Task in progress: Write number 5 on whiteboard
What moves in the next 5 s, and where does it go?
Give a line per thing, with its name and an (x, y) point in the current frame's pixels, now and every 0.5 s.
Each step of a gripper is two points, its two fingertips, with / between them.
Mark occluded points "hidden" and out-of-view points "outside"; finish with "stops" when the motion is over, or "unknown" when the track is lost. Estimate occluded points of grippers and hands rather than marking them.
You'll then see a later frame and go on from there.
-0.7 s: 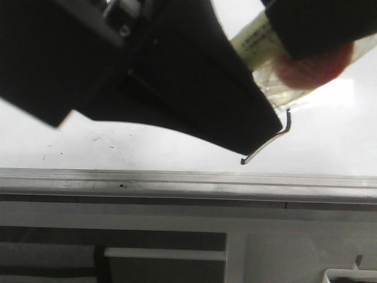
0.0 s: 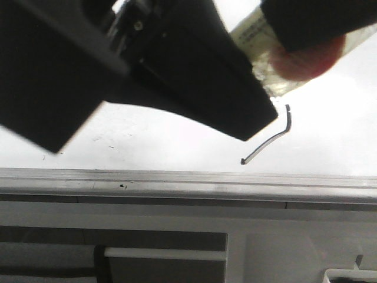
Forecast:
white marker with taped red magnet: (274, 25) (242, 30) (209, 36) (184, 45) (176, 54) (179, 71) (183, 91) stops
left gripper: (262, 125)/(224, 103) (240, 116)/(206, 102) (218, 108)/(188, 102) (200, 104)/(175, 104) (195, 107)/(173, 109) (201, 107)/(176, 112) (217, 103)/(176, 115) (233, 99)/(174, 116) outside outside outside

